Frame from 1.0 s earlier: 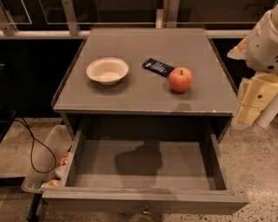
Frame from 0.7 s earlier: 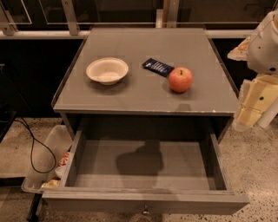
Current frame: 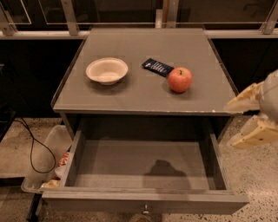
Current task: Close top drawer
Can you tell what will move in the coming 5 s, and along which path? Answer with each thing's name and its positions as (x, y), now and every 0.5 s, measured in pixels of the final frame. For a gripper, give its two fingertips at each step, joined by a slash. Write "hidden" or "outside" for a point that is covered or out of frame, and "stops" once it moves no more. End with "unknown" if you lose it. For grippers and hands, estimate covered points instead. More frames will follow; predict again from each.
robot gripper: (225, 108)/(228, 144) (224, 137)/(226, 150) (218, 155)/(219, 161) (209, 168)/(210, 174) (200, 187)/(200, 192) (192, 203)/(193, 208) (189, 209)/(190, 213) (187, 205)/(187, 209) (185, 202)/(185, 207) (185, 203)/(185, 208) (185, 199)/(192, 220)

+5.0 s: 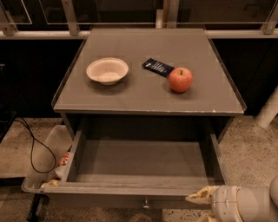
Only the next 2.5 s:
gray wooden drawer: (146, 160) (145, 147) (146, 140) (146, 139) stops
robot gripper: (185, 199)/(192, 220) (186, 173)/(191, 220) (182, 163)/(180, 188) (183, 164)/(182, 168) stops

